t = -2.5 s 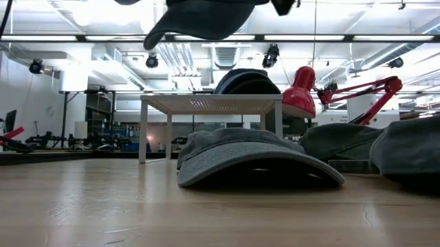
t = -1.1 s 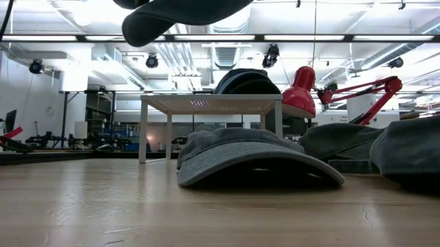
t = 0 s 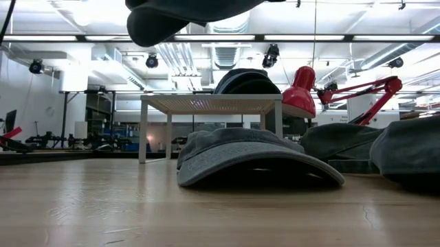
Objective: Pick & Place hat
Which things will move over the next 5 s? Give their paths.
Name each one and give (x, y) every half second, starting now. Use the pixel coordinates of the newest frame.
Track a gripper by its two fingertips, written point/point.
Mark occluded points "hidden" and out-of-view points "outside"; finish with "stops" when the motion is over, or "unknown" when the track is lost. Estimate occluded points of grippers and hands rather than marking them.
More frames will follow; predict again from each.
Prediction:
dark blue baseball cap: (187, 8) (175, 7) (184, 6) (227, 18) (252, 16) hidden hidden hidden hidden (249, 38) (250, 53)
robot's right gripper: outside outside outside outside outside outside outside outside (247, 8)/(247, 8) (248, 17)/(248, 17) (248, 36)/(248, 36)

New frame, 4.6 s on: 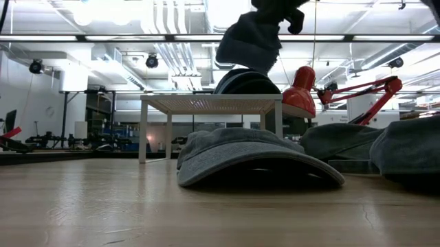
dark blue baseball cap: (250, 42) (250, 56) (249, 63) (249, 67) (248, 67) (247, 68) (247, 69) (246, 70) stops
robot's right gripper: (250, 21)/(250, 21) (248, 38)/(248, 38) (244, 47)/(243, 47) (245, 54)/(245, 53) (244, 54)/(244, 54) (241, 54)/(240, 53) (243, 55)/(238, 52) (244, 49)/(239, 47) (242, 60)/(238, 60) (249, 33)/(247, 33) outside

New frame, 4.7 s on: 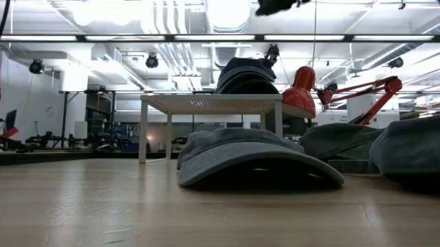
robot's right gripper: (258, 12)/(256, 13) outside outside (366, 51)/(365, 54) (401, 93)/(400, 95) (388, 101)/(387, 102) (378, 102)/(379, 108) (387, 125)/(389, 130) (387, 122)/(390, 127) (380, 112)/(382, 118) (375, 115)/(383, 118)

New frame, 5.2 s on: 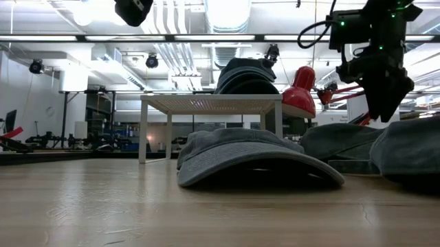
gray baseball cap: (351, 145) (351, 145) (351, 147) (349, 140) (345, 125) hidden hidden hidden hidden hidden hidden
robot's right gripper: (374, 119)/(384, 122) (371, 133)/(382, 136) (377, 150)/(387, 152) (384, 151)/(384, 151) (366, 100)/(366, 100) (366, 27)/(366, 27) outside outside outside outside outside

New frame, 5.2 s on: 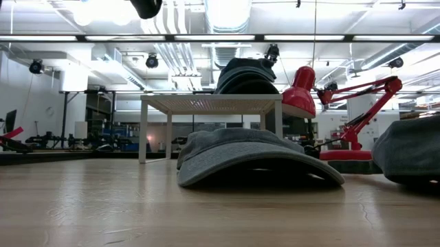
gray baseball cap: hidden hidden hidden hidden hidden hidden hidden hidden (197, 10) (178, 24) (179, 44)
robot's left gripper: outside outside outside outside outside outside outside outside outside outside (162, 22)/(162, 22)

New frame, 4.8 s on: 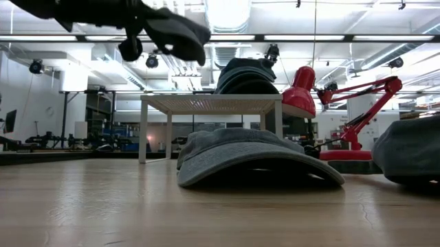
gray baseball cap: (177, 36) (182, 55) (185, 67) (188, 74) (189, 75) (187, 76) (184, 78) (182, 76) (180, 76) (181, 68) (182, 55)
robot's left gripper: (168, 11)/(168, 10) (163, 32)/(163, 32) (169, 47)/(169, 47) (172, 54)/(171, 53) (173, 58)/(172, 53) (174, 56)/(172, 49) (172, 64)/(171, 57) (163, 75)/(163, 69) (165, 69)/(166, 64) (166, 64)/(166, 62) (166, 57)/(166, 57)

